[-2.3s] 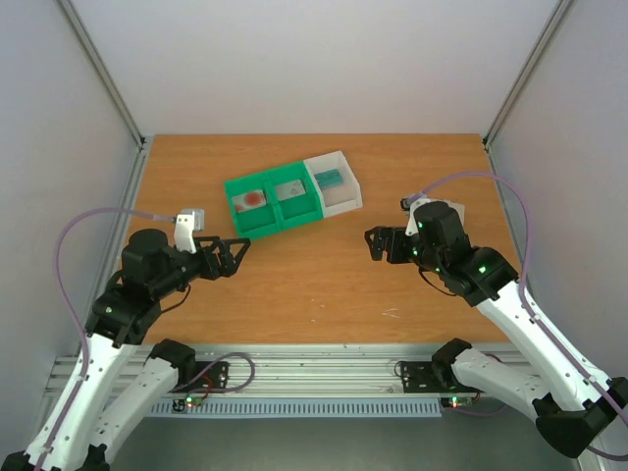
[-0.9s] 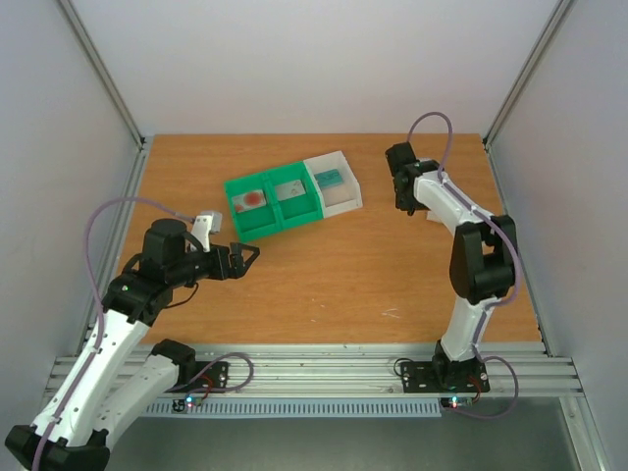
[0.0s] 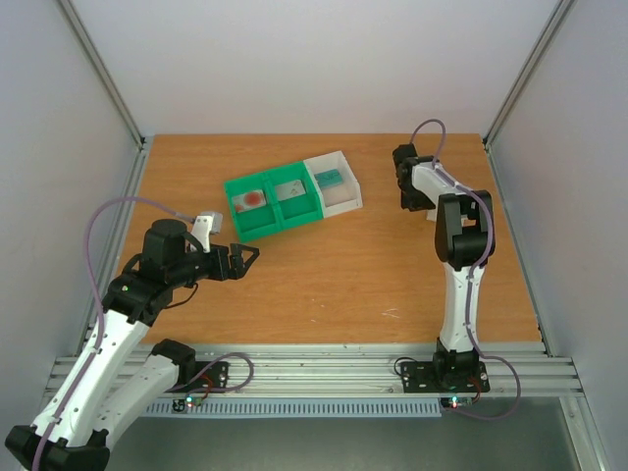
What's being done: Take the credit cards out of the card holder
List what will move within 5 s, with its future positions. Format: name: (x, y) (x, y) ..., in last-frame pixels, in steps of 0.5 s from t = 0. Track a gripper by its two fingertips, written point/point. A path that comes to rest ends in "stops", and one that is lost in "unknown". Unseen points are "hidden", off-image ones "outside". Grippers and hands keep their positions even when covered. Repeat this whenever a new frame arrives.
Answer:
beige card holder: (446, 214) (446, 214) (448, 222) (412, 236) (364, 261) (341, 271) (341, 270) (335, 271) (330, 274) (327, 275) (317, 274)
robot's left gripper: (228, 249)/(257, 251) (228, 249)/(257, 251) (227, 249)/(257, 251) (225, 251)/(255, 252) (223, 258)/(253, 256) (243, 261)/(267, 258) (250, 269)/(272, 266) (251, 272)/(271, 269) (256, 275)/(277, 270) (257, 283)/(277, 278) (271, 282)/(288, 278)
robot's right gripper: (425, 208)/(433, 207) (431, 209)/(435, 209) (433, 217)/(433, 217) (404, 226)/(405, 226) (333, 266)/(334, 266) (332, 268)/(344, 266) (347, 254)/(363, 260) (326, 247)/(339, 251) (325, 249)/(339, 251) (333, 267)/(345, 273) (331, 266)/(332, 266)

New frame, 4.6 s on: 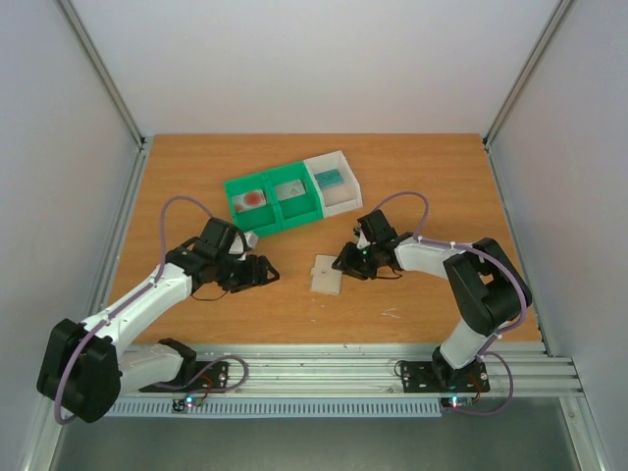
beige card holder: (327, 275) (314, 274) (309, 276) (312, 280) (311, 280) (315, 284) (316, 286) (316, 287) stops
robot's left gripper: (259, 282)/(278, 276) (281, 280)/(297, 277) (298, 278)/(311, 276) (301, 283)/(312, 281) (305, 281)/(306, 281) (304, 282)/(304, 282) (303, 282)/(314, 281) (308, 283)/(319, 283) (306, 291)/(317, 291) (309, 289)/(313, 290) (309, 290)/(309, 290)
robot's right gripper: (333, 267)/(342, 271) (326, 264)/(326, 265) (319, 266)/(319, 266) (319, 270)/(320, 270) (316, 271)/(317, 271) (325, 275)/(325, 276) (326, 276)/(326, 276) stops

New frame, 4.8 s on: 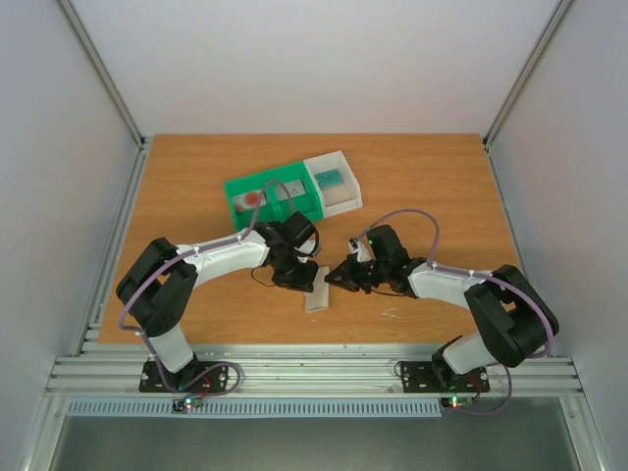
beige card holder: (317, 289) (317, 293) (320, 294) (322, 293) (323, 290) (324, 289) (326, 288) (327, 287) (330, 290) (326, 286) (323, 285)
robot's left gripper: (310, 289)/(310, 289) (300, 289)/(300, 289) (297, 290)/(297, 290) (306, 283)/(306, 283) (312, 274)/(312, 274) (316, 271)/(316, 271) (318, 268)/(318, 268) (315, 269)/(315, 269) (293, 277)/(293, 277) (272, 281)/(285, 277) (278, 280)/(292, 277)
robot's right gripper: (326, 279)/(326, 280) (329, 285)/(329, 285) (333, 284)/(336, 287) (333, 276)/(346, 282) (331, 281)/(347, 287) (334, 290)/(350, 296) (325, 285)/(345, 293) (338, 288)/(345, 291) (347, 289)/(348, 289) (342, 283)/(344, 284) (343, 265)/(356, 266)

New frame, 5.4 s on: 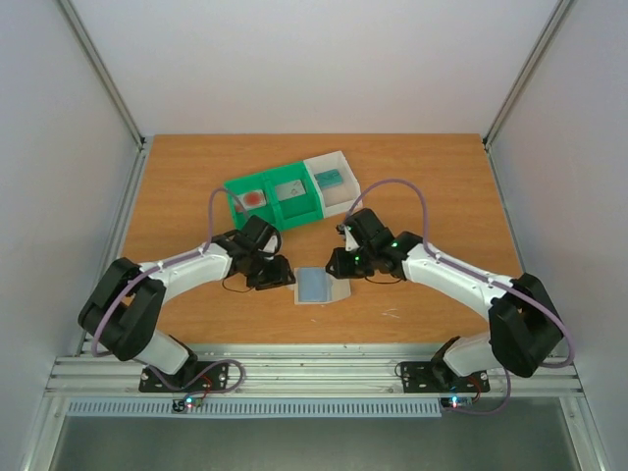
robot's left gripper: (280, 283)/(294, 280) (280, 288)/(294, 285) (286, 285)/(298, 283) (292, 284)/(292, 283) (293, 277)/(293, 277) (293, 275)/(293, 275) (293, 276)/(293, 276) (291, 278)/(292, 278) (291, 279)/(291, 279) (289, 281)/(290, 281) (289, 285)/(289, 285)
robot's right gripper: (327, 269)/(334, 269) (323, 280)/(331, 280) (324, 283)/(331, 283) (322, 283)/(330, 283) (313, 288)/(329, 289) (305, 288)/(326, 289) (305, 287)/(323, 287) (305, 285)/(323, 285) (302, 285)/(322, 284) (308, 287)/(326, 285) (325, 286)/(338, 284)

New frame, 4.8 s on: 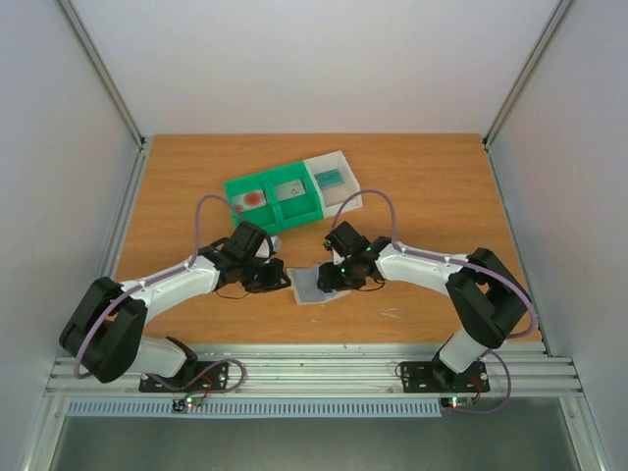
robot's left gripper: (289, 283)/(289, 283) (290, 281)/(290, 281) (290, 282)/(291, 282) (277, 284)/(289, 281) (282, 284)/(295, 280) (285, 278)/(298, 273) (292, 276)/(304, 271) (293, 281)/(306, 276) stops
robot's right gripper: (318, 286)/(336, 284) (335, 285)/(338, 284) (347, 289)/(353, 288) (329, 283)/(338, 283) (314, 283)/(320, 283) (316, 288)/(319, 288) stops

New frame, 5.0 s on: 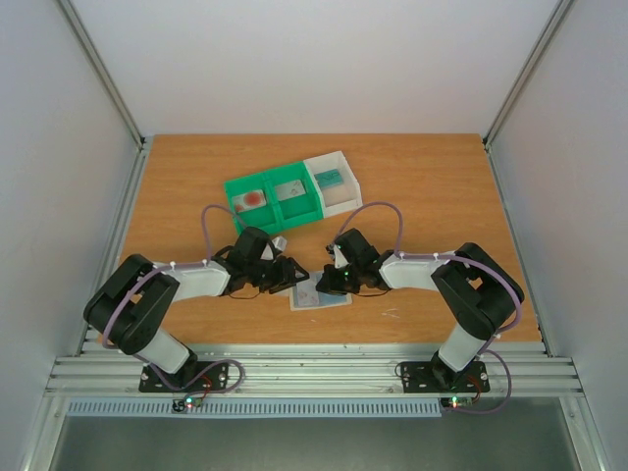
robot's left gripper: (296, 282)/(309, 276) (295, 283)/(308, 277) (295, 284)/(308, 278) (296, 284)/(309, 278) (300, 285)/(313, 279) (306, 283)/(319, 278) (312, 283)/(325, 278) (307, 285)/(321, 280) (297, 280)/(311, 273) (300, 279)/(313, 272) (303, 279)/(317, 273)
robot's right gripper: (318, 288)/(319, 288) (318, 288)/(319, 288) (318, 288)/(319, 288) (318, 288)/(319, 288) (316, 288)/(319, 288) (316, 286)/(322, 288) (325, 287)/(332, 288) (328, 290)/(330, 290) stops

